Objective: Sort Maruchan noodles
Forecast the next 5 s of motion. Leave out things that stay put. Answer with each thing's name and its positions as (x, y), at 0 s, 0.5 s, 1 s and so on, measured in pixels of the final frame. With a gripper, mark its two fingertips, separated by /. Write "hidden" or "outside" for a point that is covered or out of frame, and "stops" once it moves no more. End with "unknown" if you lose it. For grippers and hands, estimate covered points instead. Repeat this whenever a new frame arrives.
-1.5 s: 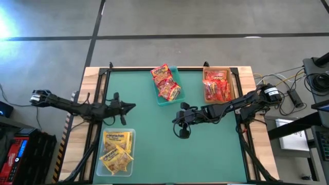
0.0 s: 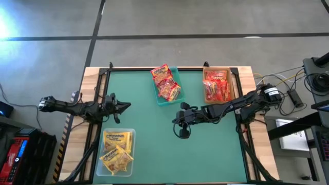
robot's right gripper: (172, 122)/(172, 121) (172, 122)/(172, 121) (179, 118)/(179, 118) (191, 97)/(191, 97) (204, 95)/(204, 95) (209, 96)/(209, 96) (215, 93)/(215, 93) stops

